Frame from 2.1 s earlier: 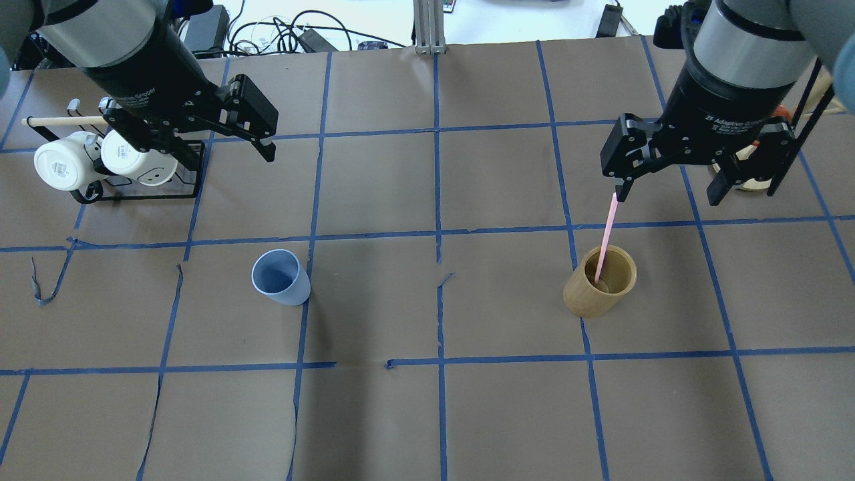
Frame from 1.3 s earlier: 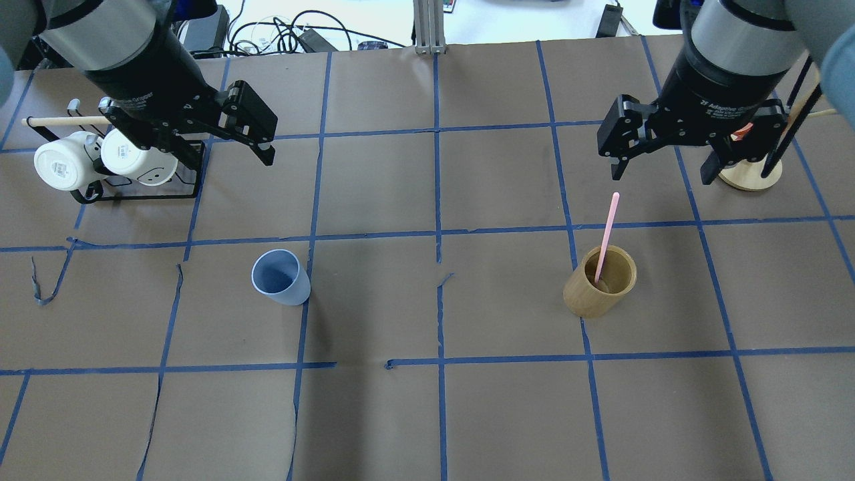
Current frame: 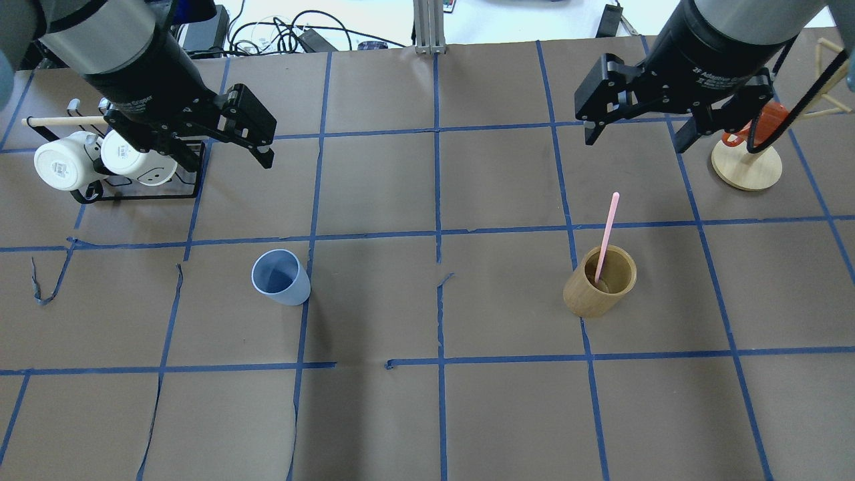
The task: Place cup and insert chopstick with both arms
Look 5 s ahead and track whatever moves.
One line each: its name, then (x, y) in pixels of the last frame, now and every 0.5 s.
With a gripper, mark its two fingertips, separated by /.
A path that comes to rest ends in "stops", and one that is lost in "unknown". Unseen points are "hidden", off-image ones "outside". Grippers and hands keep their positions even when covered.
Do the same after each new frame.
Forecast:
robot's left gripper: (198, 167)/(268, 162) (200, 170)/(269, 166) (184, 191)/(251, 184) (185, 234)/(245, 226) (242, 252)/(297, 252) (265, 275)/(315, 280) (277, 284)/(314, 288) (293, 288)/(297, 289) stops
robot's right gripper: (591, 138)/(673, 146) (591, 140)/(669, 147) (597, 159)/(677, 163) (595, 164)/(673, 169) (592, 174)/(669, 178) (583, 177)/(652, 180) (580, 173)/(646, 176) (582, 181)/(642, 183) (592, 194)/(640, 196) (598, 217)/(633, 219) (599, 220)/(628, 222)

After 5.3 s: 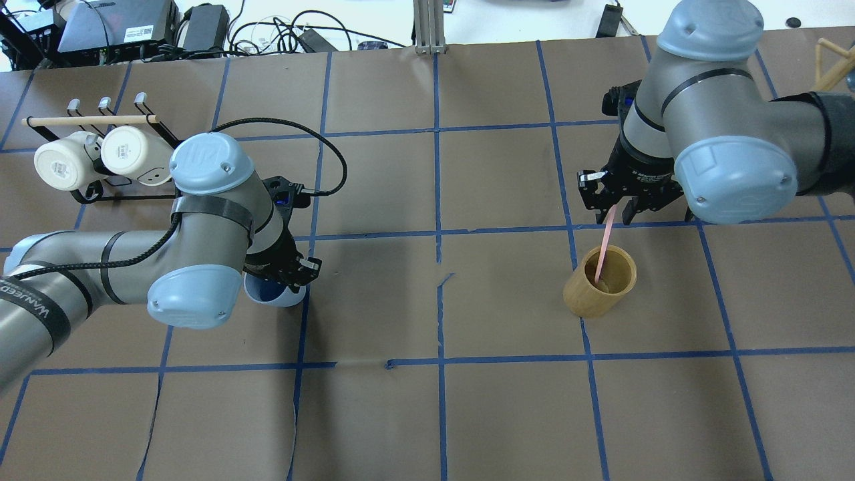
light blue cup: (277, 279) (281, 273) (303, 245) (336, 225) (373, 239) (410, 253) (422, 258) (428, 252) (433, 251) stops
pink chopstick: (604, 247) (604, 247) (604, 247) (605, 246) (612, 238) (619, 231) (627, 214) (630, 189) (617, 169) (588, 160) (532, 167)
robot's left gripper: (294, 288)/(296, 288) (298, 287)/(301, 287) (320, 260)/(322, 260) (358, 228)/(360, 228) (406, 241)/(409, 241) (430, 256)/(433, 256) (441, 263)/(444, 263) (446, 257)/(449, 257) (432, 246)/(461, 246) (366, 185)/(420, 177) (276, 150)/(337, 135)
robot's right gripper: (600, 218)/(626, 219) (604, 213)/(622, 214) (604, 210)/(620, 211) (609, 209)/(615, 210) (613, 192)/(619, 193) (626, 181)/(632, 181) (637, 157)/(644, 157) (641, 129)/(649, 129) (629, 109)/(636, 109) (608, 92)/(615, 93) (511, 100)/(518, 101)

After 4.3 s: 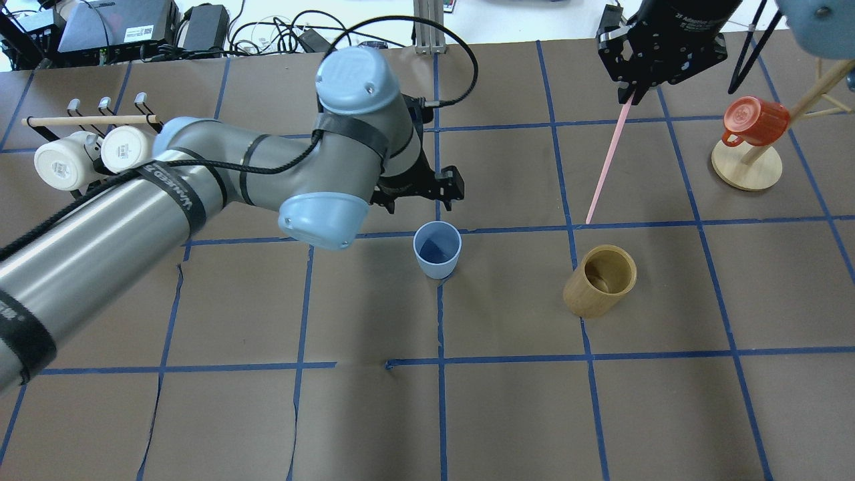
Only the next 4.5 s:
pink chopstick: (609, 158) (554, 164) (498, 171) (443, 177) (437, 188) (441, 204) (445, 218) stops
robot's left gripper: (397, 210)/(446, 206) (311, 159)/(369, 146) (235, 145)/(301, 133) (210, 157)/(278, 146) (183, 156)/(255, 149) (175, 155)/(247, 148) (170, 156)/(242, 149) stops
robot's right gripper: (623, 98)/(630, 98) (553, 94)/(560, 95) (468, 114)/(474, 115) (444, 142)/(450, 143) (441, 155)/(447, 157) (441, 165)/(453, 168) (423, 158)/(483, 174) (455, 164)/(521, 168) (541, 168)/(610, 168) (579, 167)/(650, 168)

